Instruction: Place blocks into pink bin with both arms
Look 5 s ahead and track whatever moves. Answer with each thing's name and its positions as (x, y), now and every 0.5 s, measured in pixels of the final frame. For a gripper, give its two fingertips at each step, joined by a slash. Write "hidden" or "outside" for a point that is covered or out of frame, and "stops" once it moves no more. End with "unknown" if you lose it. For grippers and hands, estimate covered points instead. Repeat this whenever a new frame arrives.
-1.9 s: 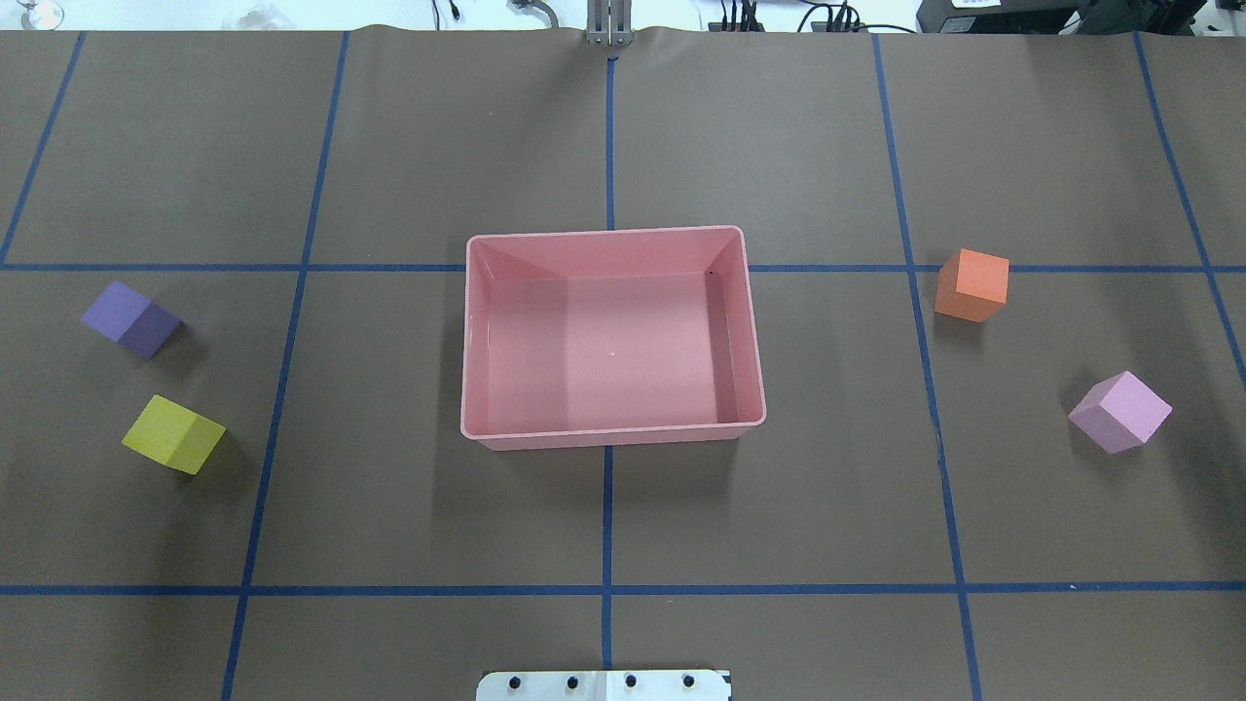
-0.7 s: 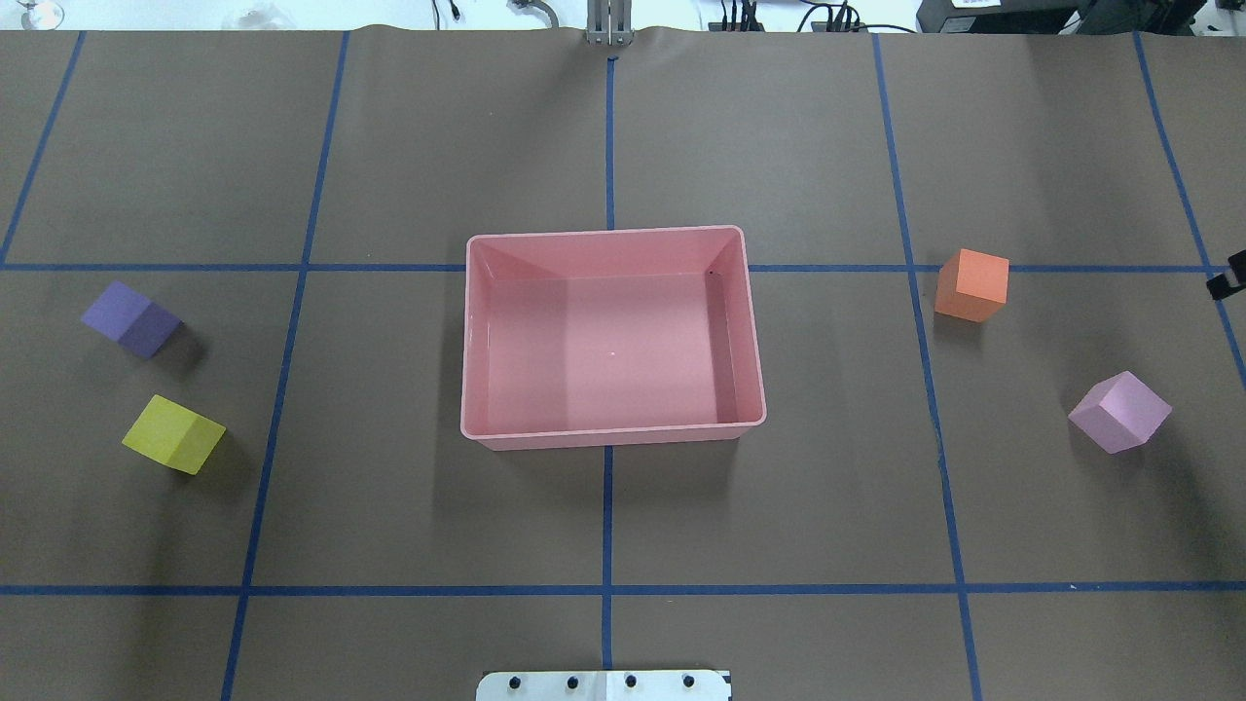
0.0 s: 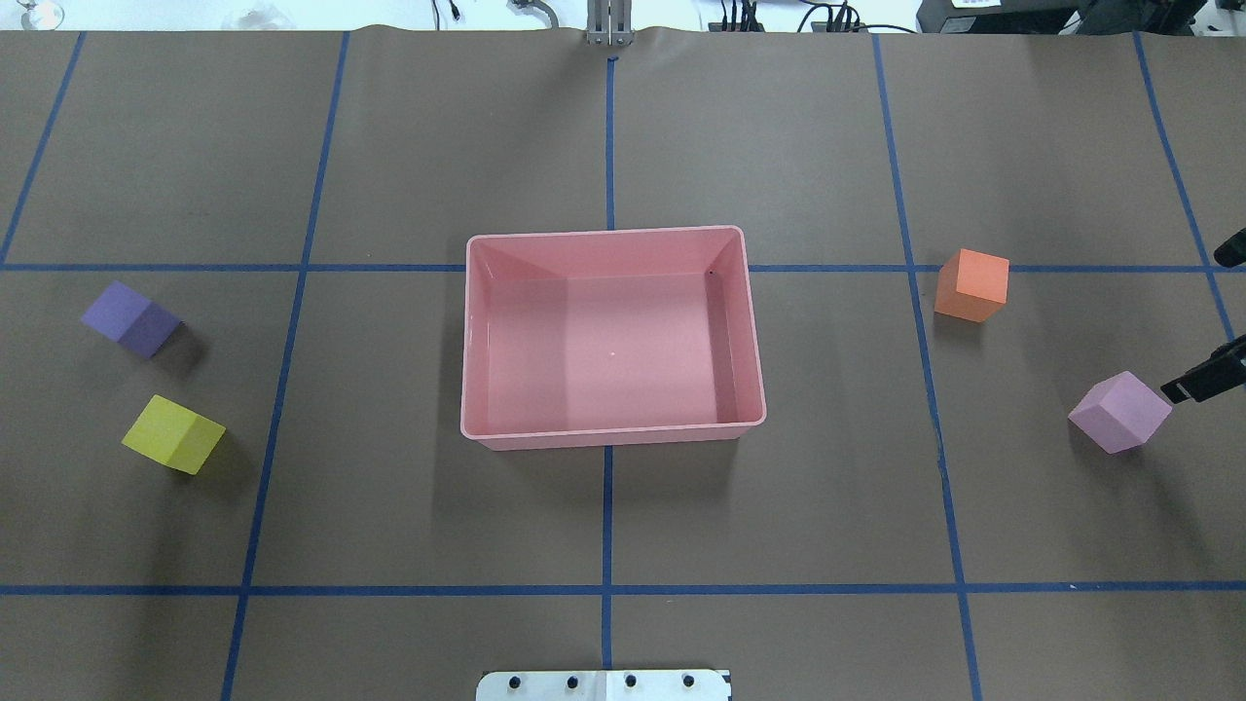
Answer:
pink block: (1119, 411) (1119, 411) (1119, 411) (1119, 411) (1116, 416) (1095, 397) (1050, 347) (863, 305) (735, 308) (685, 337) (649, 358)
robot's left gripper: outside outside outside outside outside outside outside/(61, 309) (65, 345)/(130, 355) (66, 356)/(131, 370) (101, 374)/(166, 394) (130, 404)/(193, 426)
robot's right gripper: (1171, 394)/(1223, 358) (1151, 425)/(1191, 373) (1134, 429)/(1172, 377) (1115, 426)/(1153, 376) (1110, 437)/(1137, 401) (1084, 431)/(1106, 402) (1024, 341)/(1055, 321) (829, 304)/(871, 304) (676, 316)/(725, 322) (656, 340)/(703, 345) (640, 346)/(712, 352)

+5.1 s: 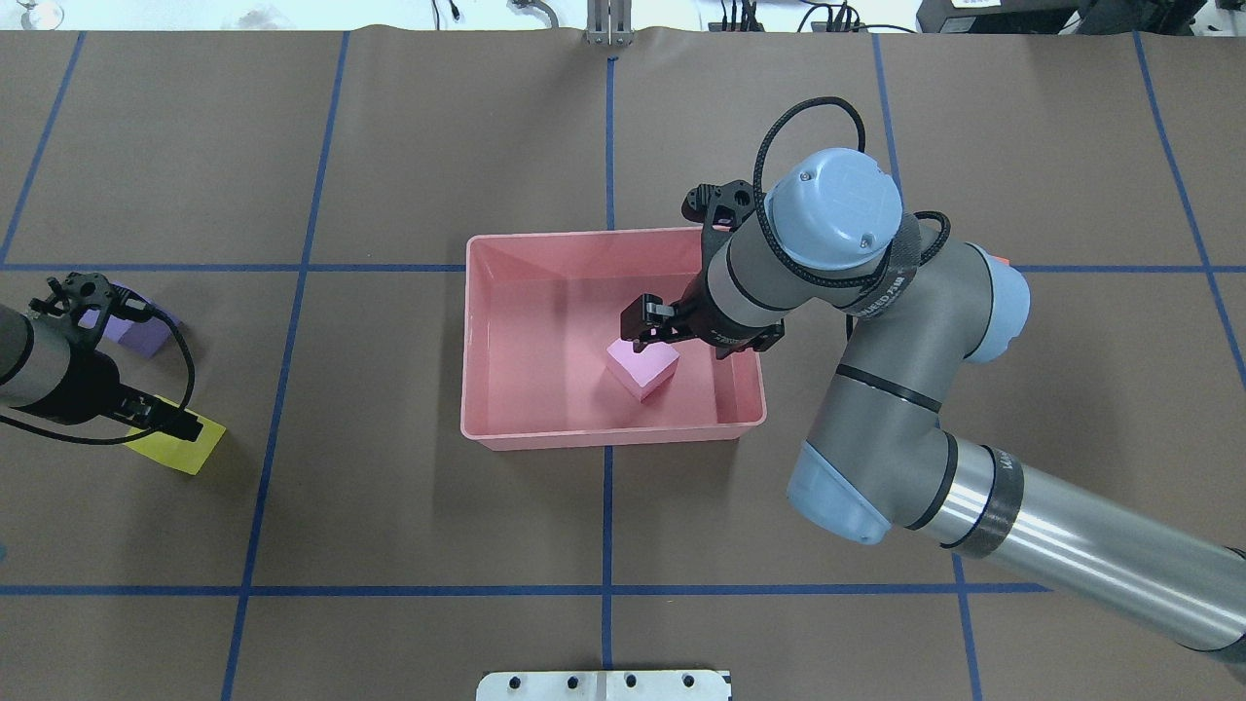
yellow block: (173, 434) (177, 436) (212, 434) (347, 366) (469, 289) (553, 268) (556, 285) (550, 300) (543, 323) (546, 334) (559, 337)
robot's left gripper: (133, 408)/(196, 430) (150, 419)/(209, 442) (202, 430)/(240, 439) (330, 364)/(374, 360) (447, 281)/(497, 268) (530, 266)/(578, 253) (534, 289)/(581, 277) (521, 299)/(566, 287) (521, 318)/(566, 308) (509, 321)/(572, 309) (508, 317)/(572, 304)
robot's right gripper: (640, 346)/(715, 352) (648, 336)/(724, 344) (755, 255)/(828, 273) (929, 209)/(999, 226) (991, 212)/(1061, 230) (1005, 245)/(1075, 264) (974, 279)/(1045, 297) (961, 275)/(1032, 293) (963, 280)/(1035, 296) (956, 282)/(1025, 297) (946, 280)/(1006, 294)

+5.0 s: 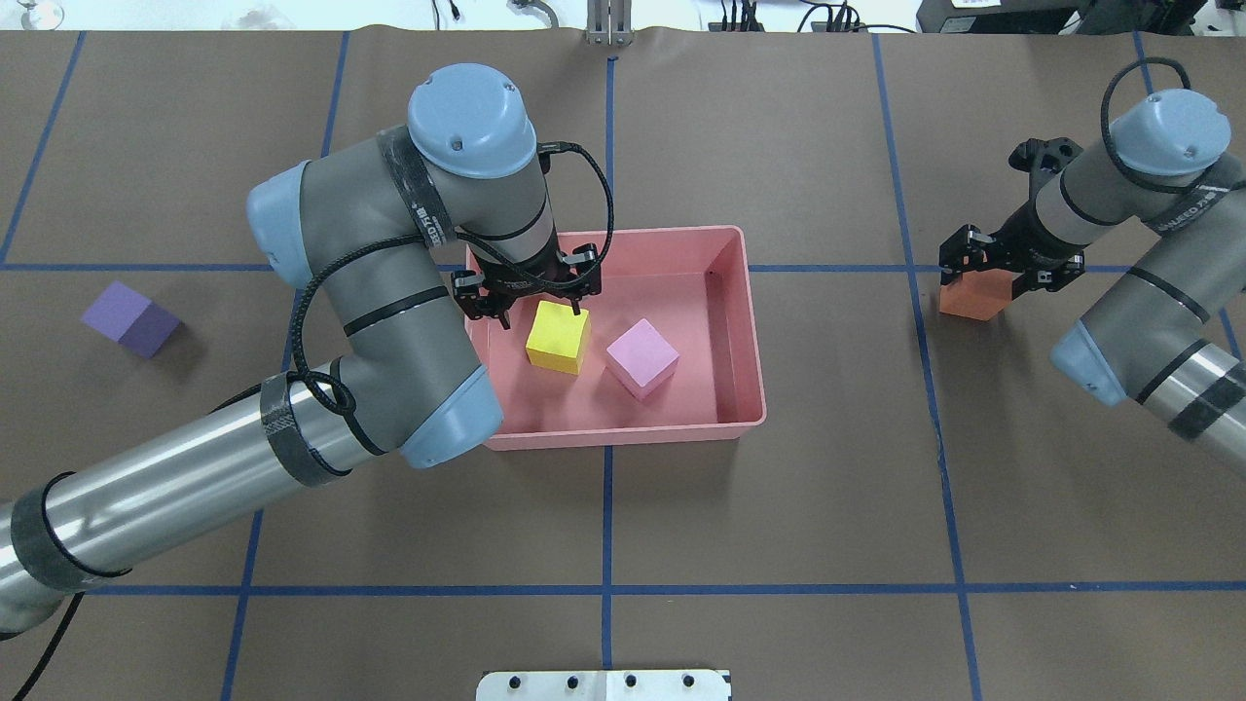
orange block: (977, 286) (963, 249) (875, 223) (766, 239) (691, 284) (688, 303) (697, 285) stops
robot's left gripper: (509, 318)/(573, 306) (393, 329)/(459, 329) (163, 287)/(231, 303) (67, 244)/(126, 262) (74, 222)/(133, 238) (73, 227)/(132, 244) (91, 242)/(146, 262) (99, 272)/(152, 294) (107, 293)/(158, 315) (102, 301)/(153, 323) (112, 313)/(151, 330)
robot's right gripper: (946, 280)/(1008, 294) (945, 263)/(987, 274) (869, 197)/(918, 213) (709, 239)/(758, 258) (668, 273)/(716, 289) (665, 293)/(713, 308) (655, 280)/(730, 301) (714, 245)/(792, 266) (809, 215)/(888, 232) (843, 203)/(922, 221) (906, 197)/(984, 213)

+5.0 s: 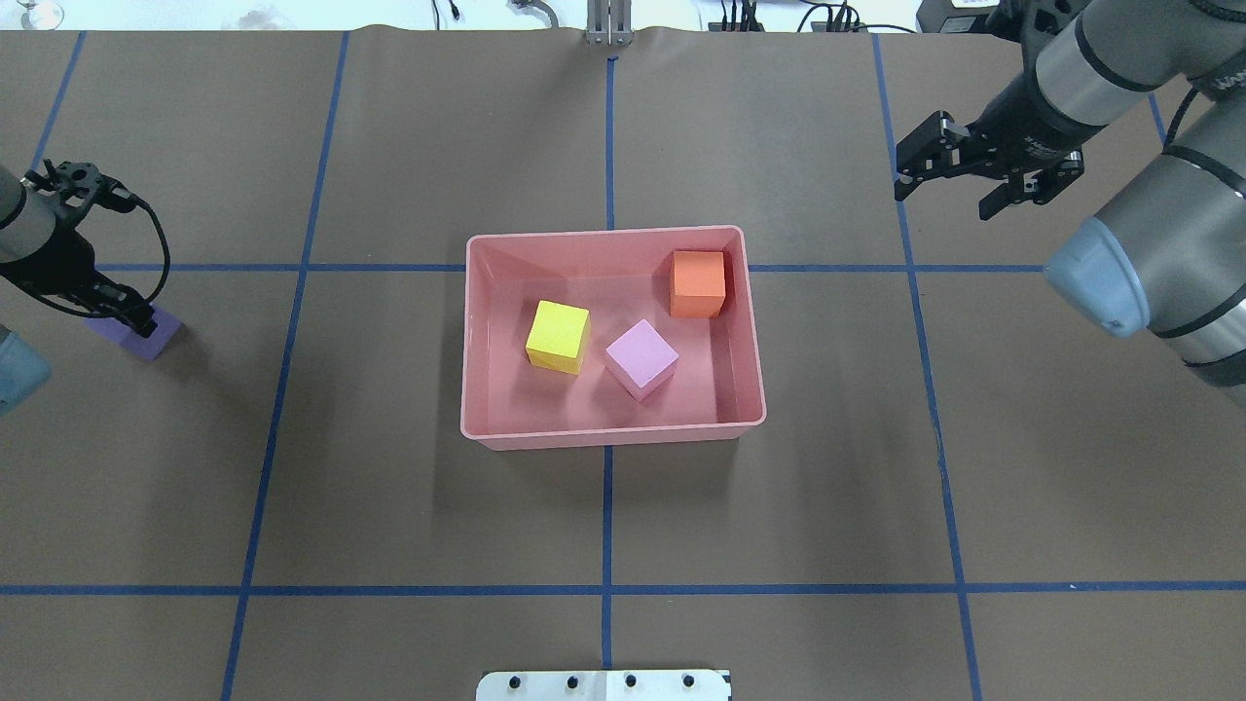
purple block: (134, 323) (200, 309) (322, 344) (451, 384) (531, 407) stops
robot's left gripper: (108, 312)/(151, 330) (174, 303)/(213, 312) (366, 309)/(412, 303) (469, 375)/(518, 369) (427, 366)/(503, 356) (180, 329)/(254, 331) outside outside outside outside outside
robot's right gripper: (898, 196)/(976, 213) (1005, 209)/(1083, 220) (1070, 226)/(1146, 231) (1072, 227)/(1149, 232) (1078, 229)/(1155, 234) (1170, 244)/outside outside outside outside outside outside

